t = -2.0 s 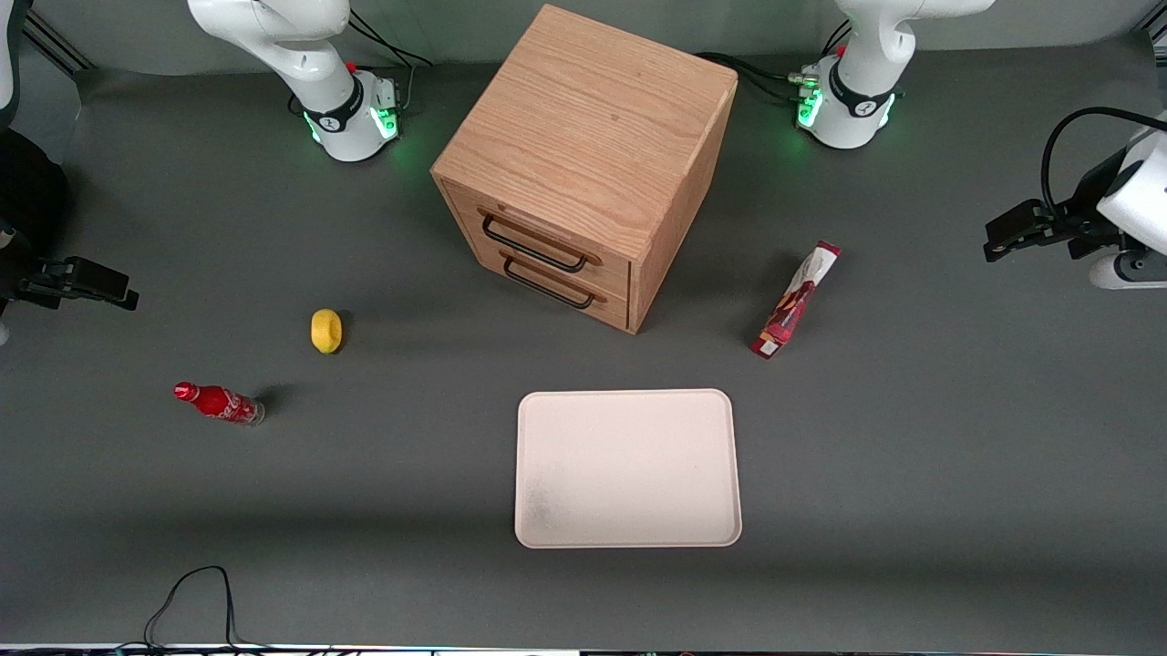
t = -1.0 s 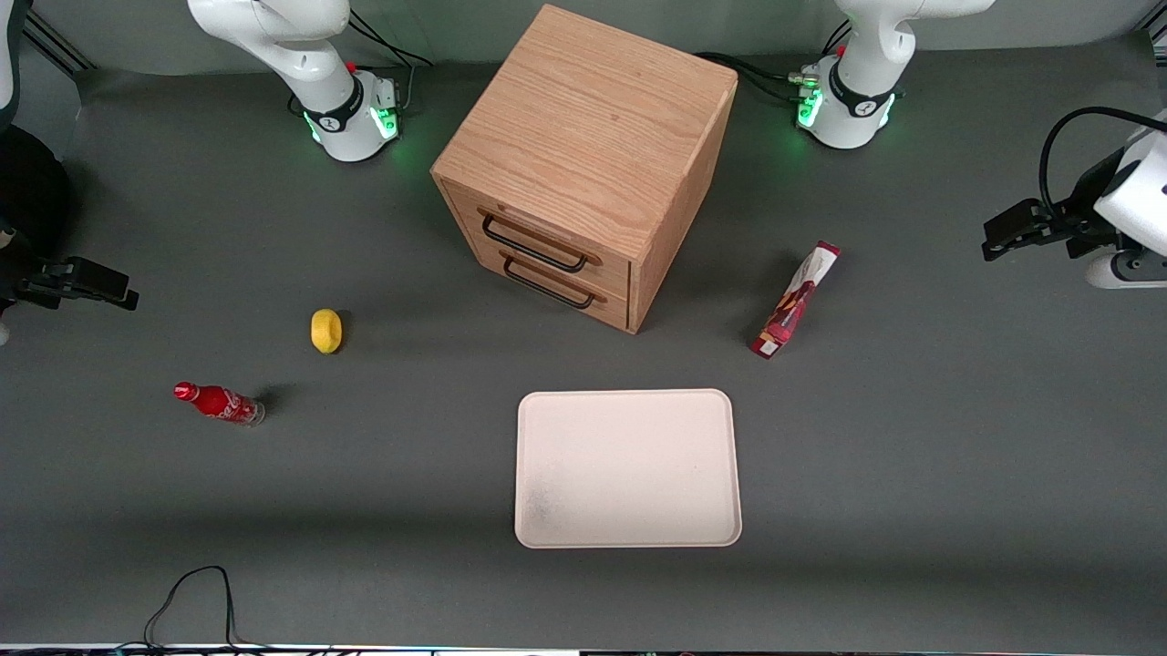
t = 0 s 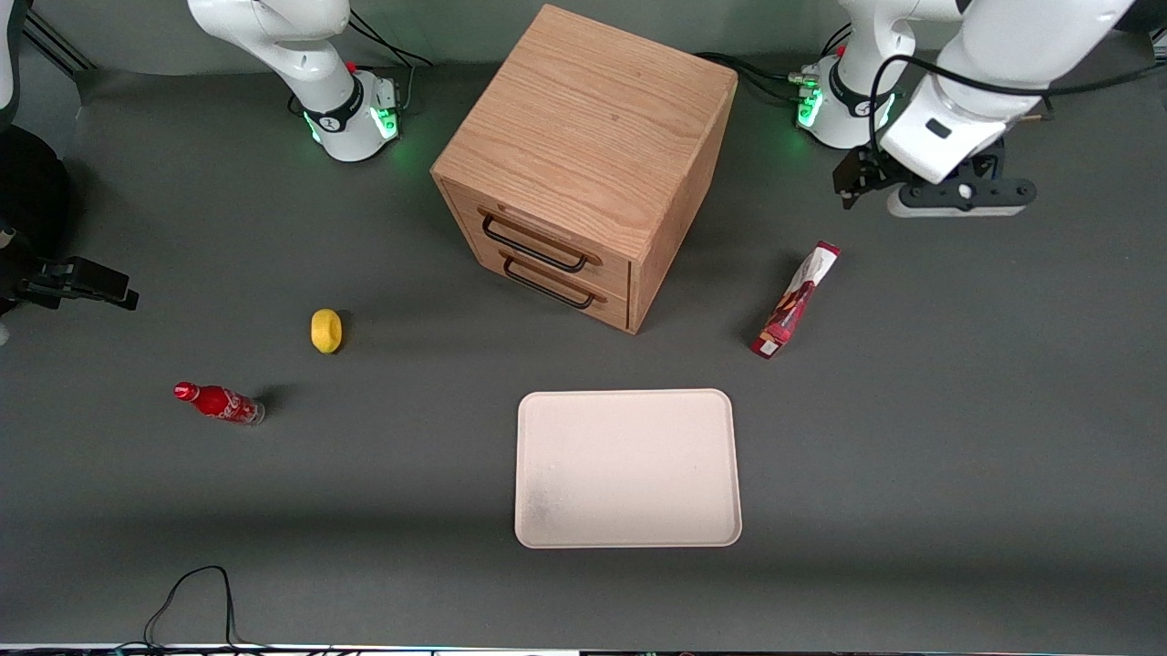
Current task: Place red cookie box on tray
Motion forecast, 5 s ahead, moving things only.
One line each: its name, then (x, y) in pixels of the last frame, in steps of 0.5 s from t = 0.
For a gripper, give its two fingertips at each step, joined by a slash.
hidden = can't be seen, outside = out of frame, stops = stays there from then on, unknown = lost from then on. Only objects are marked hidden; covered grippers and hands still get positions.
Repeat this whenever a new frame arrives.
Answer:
red cookie box: (797, 299) (797, 299) (797, 299) (797, 299) (797, 299) (797, 299) (809, 296) (832, 290) (881, 260) (857, 291) (783, 362)
gripper: (847, 204)/(919, 202) (830, 189)/(899, 204) (823, 212)/(883, 240) (800, 249)/(850, 274) (779, 278)/(824, 302) (781, 291)/(809, 306) (797, 300)/(798, 301) (838, 274)/(839, 275) (908, 216)/(910, 216) (875, 276)/(877, 276) (774, 377)/(776, 377)

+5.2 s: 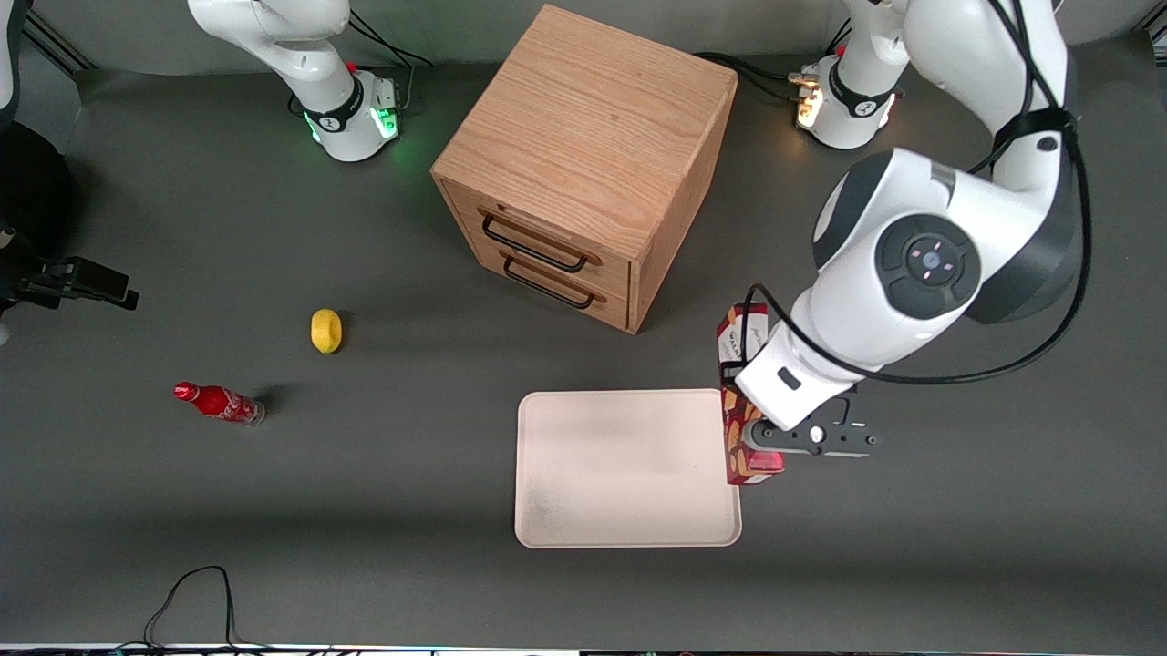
red cookie box: (751, 394) (729, 424) (718, 443) (717, 447) stops
gripper: (752, 397)/(754, 397) (728, 433)/(730, 433) (717, 447)/(718, 447) (715, 455)/(716, 455) (699, 457)/(733, 458) (711, 439)/(770, 437) (765, 357)/(840, 350) (891, 325)/(970, 315) (986, 289)/(1065, 281) (1012, 290)/(1087, 279) (1009, 285)/(1087, 281)

